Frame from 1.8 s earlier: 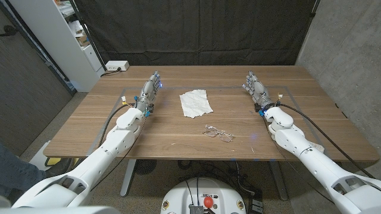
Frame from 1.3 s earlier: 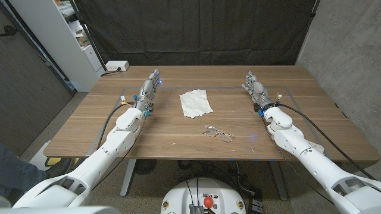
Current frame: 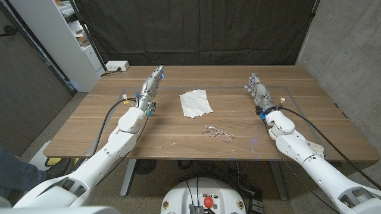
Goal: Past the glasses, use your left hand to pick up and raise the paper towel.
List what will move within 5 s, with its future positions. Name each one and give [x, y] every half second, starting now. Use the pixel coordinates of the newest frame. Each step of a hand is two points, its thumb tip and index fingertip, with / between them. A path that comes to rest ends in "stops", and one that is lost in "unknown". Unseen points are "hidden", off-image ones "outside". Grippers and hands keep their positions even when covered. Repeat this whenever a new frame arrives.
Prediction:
left robot hand: [162, 70]/[162, 65] [164, 67]/[164, 63] [167, 64]/[167, 60] [170, 63]/[168, 58] [172, 63]/[169, 58] [175, 64]/[171, 57] [179, 66]/[174, 56] [182, 69]/[176, 56] [185, 71]/[178, 57] [187, 72]/[181, 57] [189, 74]/[183, 58]

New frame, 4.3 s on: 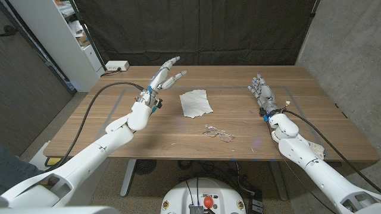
left robot hand: [186, 72]/[180, 57] [189, 73]/[182, 58] [191, 75]/[184, 59] [193, 77]/[187, 60] [195, 80]/[190, 62] [197, 83]/[192, 64] [198, 87]/[194, 68] [197, 90]/[194, 71] [195, 92]/[193, 74] [194, 93]/[192, 77] [193, 95]/[193, 78]

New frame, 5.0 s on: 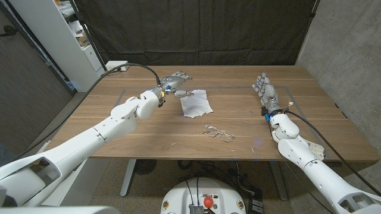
left robot hand: [193, 95]/[193, 78] [192, 97]/[193, 81] [191, 99]/[192, 84] [190, 102]/[192, 85] [190, 106]/[193, 89] [191, 109]/[195, 93] [193, 112]/[195, 97] [193, 114]/[195, 100] [194, 114]/[195, 102] stops

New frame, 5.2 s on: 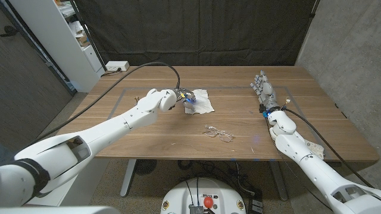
left robot hand: [194, 111]/[195, 102] [193, 110]/[195, 102] [192, 109]/[196, 103] [192, 109]/[196, 103] [192, 109]/[196, 103] [192, 109]/[196, 103] [193, 109]/[196, 104] [193, 108]/[195, 104] [192, 106]/[195, 101] [193, 102]/[194, 98] [193, 99]/[194, 95]

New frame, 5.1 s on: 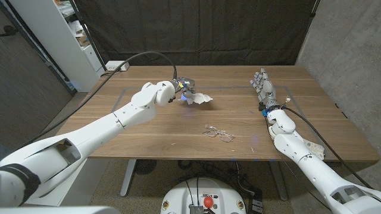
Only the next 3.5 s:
white paper towel: [195, 97] [196, 94] [197, 92] [198, 89] [201, 85] [202, 79] [202, 74] [202, 71]
left robot hand: [193, 99]/[194, 94] [194, 96]/[195, 91] [195, 92]/[196, 87] [196, 88]/[198, 83] [198, 84]/[199, 79] [200, 78]/[200, 73] [201, 73]/[201, 68] [201, 71]/[201, 66]

